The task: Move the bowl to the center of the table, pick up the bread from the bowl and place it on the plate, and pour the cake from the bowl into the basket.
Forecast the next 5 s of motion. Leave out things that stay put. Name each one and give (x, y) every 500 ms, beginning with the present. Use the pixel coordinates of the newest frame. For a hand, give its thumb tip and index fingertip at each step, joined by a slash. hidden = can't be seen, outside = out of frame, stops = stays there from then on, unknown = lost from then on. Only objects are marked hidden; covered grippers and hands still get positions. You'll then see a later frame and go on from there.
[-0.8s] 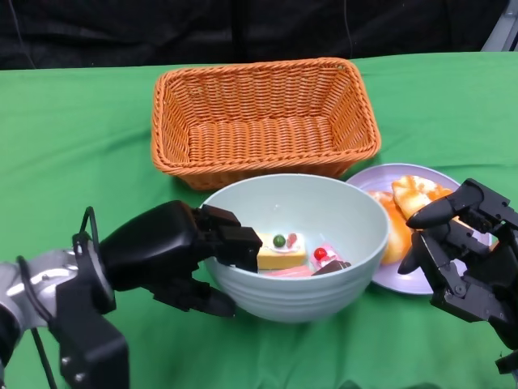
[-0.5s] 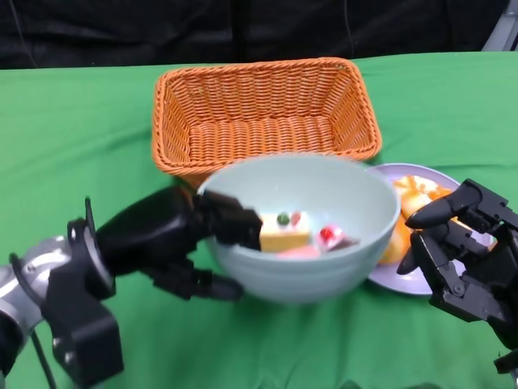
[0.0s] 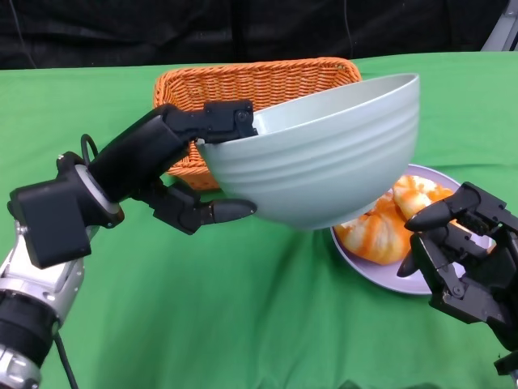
pale green bowl: (312, 152) (333, 57) (340, 25) (343, 13) (329, 29) (300, 29) (302, 19) (299, 27) (269, 79) (218, 156) (193, 227)
yellow cake slice: hidden hidden hidden hidden hidden (310, 143) (298, 148) (298, 148) (298, 148) hidden (298, 148)
left robot hand: (255, 208)/(256, 146) (289, 98)/(271, 34) (299, 38)/(266, 13) (302, 4)/(263, 2) (287, 11)/(255, 10) (251, 6)/(235, 16) (252, 0)/(231, 9) (252, 41)/(227, 10) (220, 138)/(210, 82) (170, 249)/(178, 214) (146, 313)/(157, 282)
right robot hand: (399, 275)/(405, 226) (397, 280)/(401, 233) (395, 286)/(398, 238) (394, 290)/(397, 242) (394, 291)/(397, 244) (394, 291)/(397, 244) (394, 291)/(395, 245) (393, 291)/(394, 244) (394, 285)/(396, 238) (397, 279)/(400, 231) (399, 277)/(404, 228)

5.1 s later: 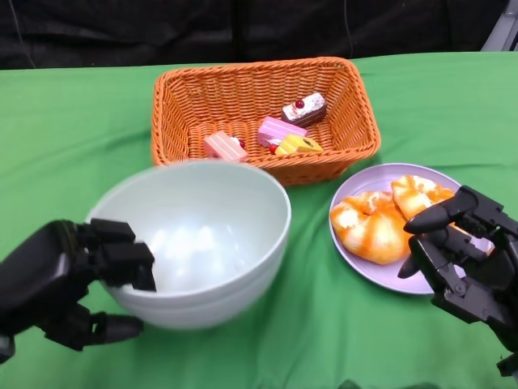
pale green bowl: (190, 243) (204, 263) (225, 253) (215, 255) (220, 261) stops
left robot hand: (142, 327)/(154, 295) (152, 338)/(168, 327) (172, 327)/(186, 320) (132, 366)/(209, 276) (144, 268)/(193, 215) (139, 217)/(172, 216) (138, 233)/(159, 233) (132, 240)/(142, 240) (111, 220)/(119, 215) (123, 226)/(129, 220) (126, 224)/(131, 220)
right robot hand: (400, 276)/(405, 228) (401, 276)/(405, 228) (401, 276)/(405, 229) (399, 277)/(403, 229) (396, 279)/(399, 232) (394, 281)/(397, 235) (391, 302)/(387, 260) (386, 324)/(377, 286) (381, 345)/(367, 310) (381, 350)/(366, 316) (381, 352)/(365, 318)

